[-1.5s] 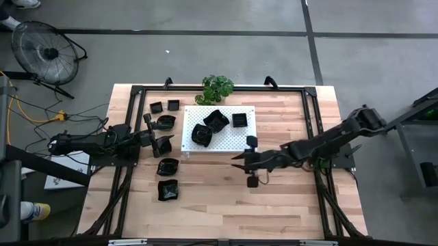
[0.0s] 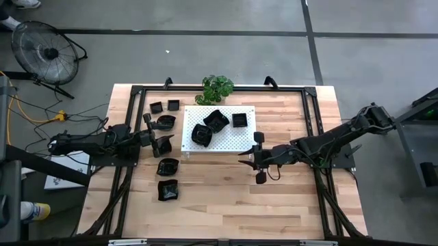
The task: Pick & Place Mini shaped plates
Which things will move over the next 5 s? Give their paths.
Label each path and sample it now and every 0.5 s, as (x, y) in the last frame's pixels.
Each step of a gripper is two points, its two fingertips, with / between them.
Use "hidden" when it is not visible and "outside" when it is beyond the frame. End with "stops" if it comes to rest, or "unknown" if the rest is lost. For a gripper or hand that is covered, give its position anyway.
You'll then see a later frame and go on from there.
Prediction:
black curved mini plate: (168, 190) (168, 190) (168, 190) (168, 190) (168, 190) (168, 190) (168, 190) (167, 191) (165, 196) (168, 196) (178, 185)
robot's left gripper: (172, 127)/(174, 135) (170, 126)/(172, 136) (170, 135)/(169, 146) (170, 145)/(167, 155) (165, 175)/(162, 185) (161, 180)/(164, 188) (158, 182)/(163, 188) (160, 188)/(166, 193) (162, 189)/(164, 191) (164, 189)/(164, 189) (184, 178)/(184, 178)

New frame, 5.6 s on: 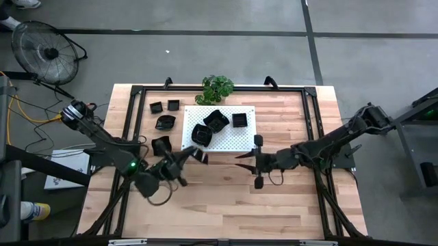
black curved mini plate: (196, 155) (206, 146) (216, 136) (222, 131) stops
robot's left gripper: (192, 147)/(192, 147) (208, 132)/(208, 132) (213, 127)/(213, 127) (214, 125)/(214, 125) (215, 125)/(215, 125) (216, 126)/(216, 126) (216, 126)/(216, 126) (216, 126)/(217, 127) (218, 129)/(219, 131) (219, 131)/(220, 133) (218, 129)/(222, 136)
robot's right gripper: (235, 164)/(235, 159) (228, 154)/(231, 149) (228, 150)/(231, 146) (227, 146)/(231, 139) (225, 139)/(231, 130) (225, 138)/(230, 130) (226, 137)/(229, 132) (226, 136)/(229, 133) stops

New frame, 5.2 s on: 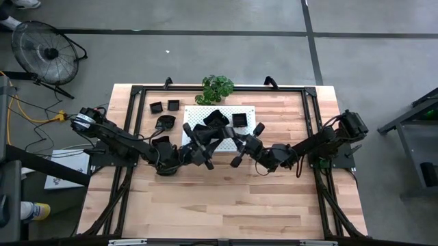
black curved mini plate: (223, 131) (227, 128) (230, 126) (233, 124) (229, 120) (224, 116) (220, 112) (220, 113) (219, 112) stops
robot's left gripper: (217, 127)/(223, 136) (215, 125)/(221, 135) (204, 132)/(210, 141) (183, 146)/(189, 154) (182, 148)/(189, 157) stops
robot's right gripper: (228, 133)/(228, 133) (228, 133)/(228, 133) (231, 130)/(231, 130) (239, 119)/(239, 119) (233, 107)/(233, 107) (226, 109)/(226, 109) (224, 110)/(224, 110) (225, 110)/(225, 110) (222, 114)/(222, 114) stops

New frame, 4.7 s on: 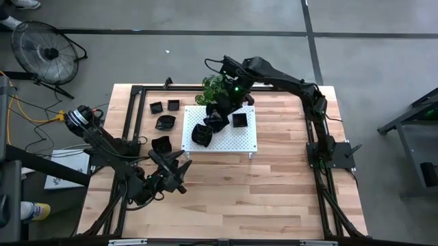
black curved mini plate: (217, 111) (216, 113) (215, 116) (216, 118) (217, 122) (215, 124) stops
robot's left gripper: (183, 150)/(190, 159) (183, 150)/(191, 159) (183, 150)/(191, 159) (183, 150)/(191, 159) (183, 150)/(191, 159) (183, 150)/(191, 159) (183, 150)/(191, 159) (183, 125)/(192, 134) (179, 88)/(186, 98) (160, 72)/(168, 80) (157, 85)/(164, 90)
robot's right gripper: (225, 116)/(225, 116) (225, 117)/(225, 117) (223, 116)/(224, 116) (225, 121)/(225, 121) (224, 125)/(224, 125) (224, 121)/(225, 121) (229, 115)/(230, 115) (255, 88)/(256, 87) (251, 92)/(251, 91) (258, 93)/(259, 91) (262, 90)/(262, 89)

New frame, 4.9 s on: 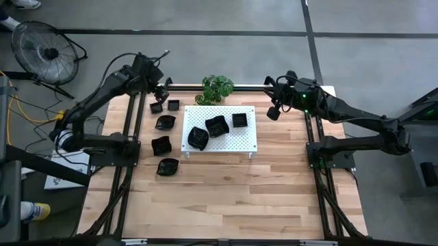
robot's left gripper: (158, 83)/(164, 89) (155, 90)/(161, 95) (155, 96)/(162, 101) (157, 99)/(164, 104) (155, 102)/(163, 106) (157, 103)/(165, 106) (156, 103)/(164, 106) (156, 106)/(164, 109) (159, 106)/(164, 107) stops
robot's right gripper: (262, 90)/(263, 89) (260, 93)/(260, 92) (258, 96)/(259, 95) (258, 97)/(258, 96) (257, 100)/(258, 99) (257, 102)/(258, 102) stops

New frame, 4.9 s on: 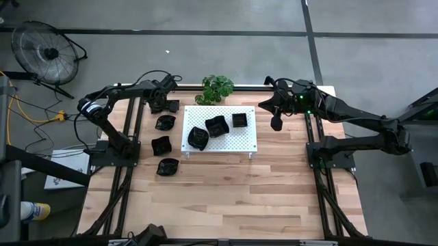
small black square dish: (156, 107) (156, 107) (157, 106) (157, 104) (157, 101) (157, 99) (163, 93) (181, 90) (193, 90) (198, 86) (204, 83)
robot's left gripper: (159, 106)/(164, 107) (160, 108)/(164, 110) (161, 108)/(163, 108) (161, 108)/(161, 108) (160, 103)/(160, 103) (164, 98)/(164, 99) (164, 89)/(164, 90) (183, 97)/(183, 97) (190, 93)/(190, 93) (194, 86)/(194, 87) (200, 84)/(200, 84)
robot's right gripper: (258, 105)/(258, 104) (258, 105)/(258, 104) (258, 105)/(258, 104) (258, 106)/(258, 105) (258, 107)/(258, 106) (259, 107)/(259, 106) (259, 107)/(259, 106) (258, 107)/(258, 106) (256, 103)/(257, 101) (243, 98)/(243, 96) (230, 91)/(233, 84)

